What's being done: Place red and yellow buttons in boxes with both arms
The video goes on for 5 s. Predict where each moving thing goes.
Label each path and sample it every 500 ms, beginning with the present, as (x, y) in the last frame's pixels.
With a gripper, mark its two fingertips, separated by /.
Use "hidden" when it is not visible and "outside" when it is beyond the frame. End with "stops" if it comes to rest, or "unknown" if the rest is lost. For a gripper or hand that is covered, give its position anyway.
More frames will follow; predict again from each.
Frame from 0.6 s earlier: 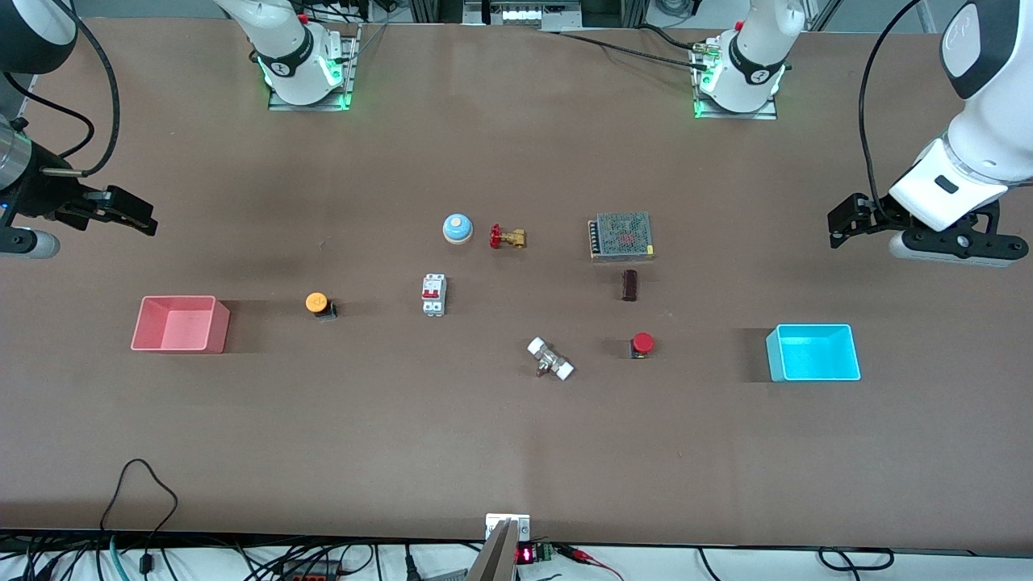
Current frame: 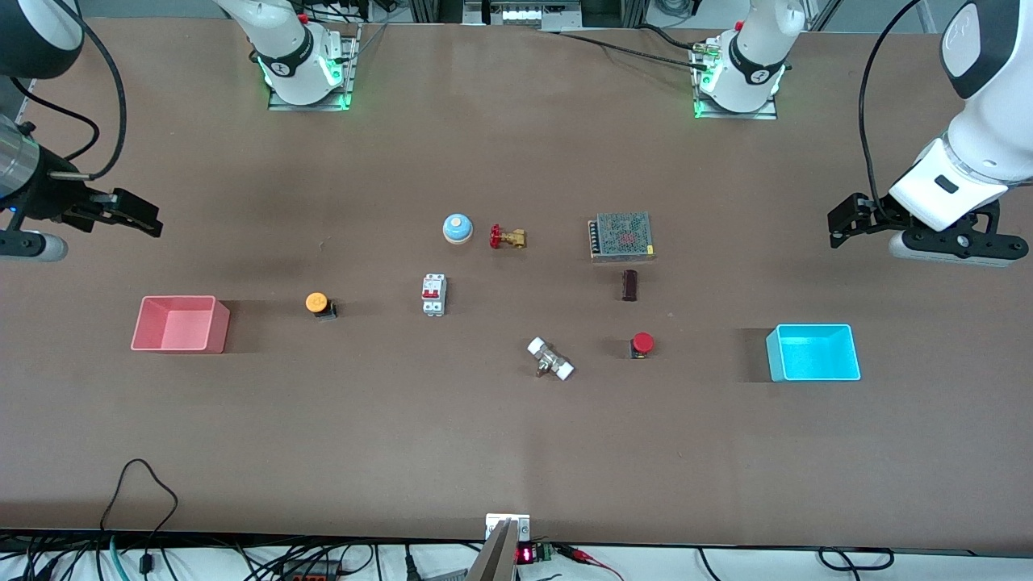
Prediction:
red button: (641, 345) (641, 345) (641, 345) hidden hidden hidden hidden hidden hidden (816, 355) (806, 352)
robot's left gripper: (834, 243)/(897, 249) (789, 253)/(845, 261) (686, 317)/(739, 322) (624, 350)/(670, 352) (621, 352)/(665, 354) (623, 352)/(655, 352) (631, 353)/(647, 353) (681, 362)/(699, 361) (807, 367)/(826, 367) (808, 360)/(825, 360) (797, 359)/(814, 359)
robot's right gripper: (94, 227)/(156, 231) (132, 252)/(189, 255) (218, 294)/(268, 295) (267, 305)/(312, 305) (284, 312)/(329, 310) (293, 315)/(336, 311) (297, 313)/(339, 308) (304, 313)/(334, 309) (310, 313)/(329, 310) (235, 314)/(258, 314) (137, 312)/(160, 311)

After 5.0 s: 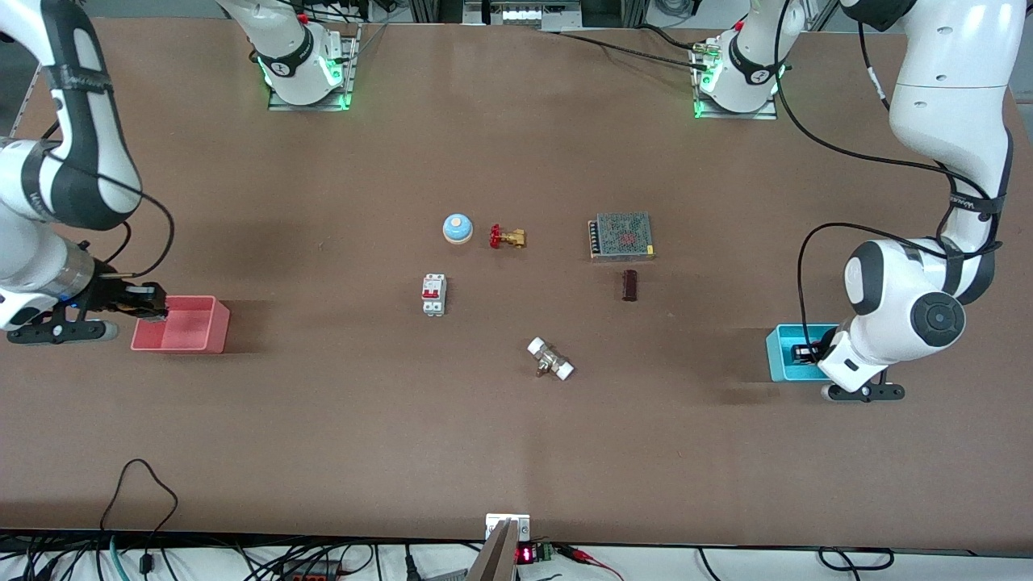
robot's left gripper: (798, 360)/(814, 359) (790, 359)/(828, 359) (817, 347)/(867, 347) (872, 323)/(937, 325) (862, 280)/(926, 281) (863, 232)/(928, 233) (862, 233)/(926, 234) (861, 233)/(925, 234) (853, 232)/(917, 234) stops
robot's right gripper: (139, 312)/(162, 310) (151, 328)/(173, 327) (169, 333)/(189, 332) (173, 334)/(194, 333) (163, 333)/(201, 332) (124, 320)/(174, 316) (101, 251)/(165, 247) (110, 225)/(176, 226) stops

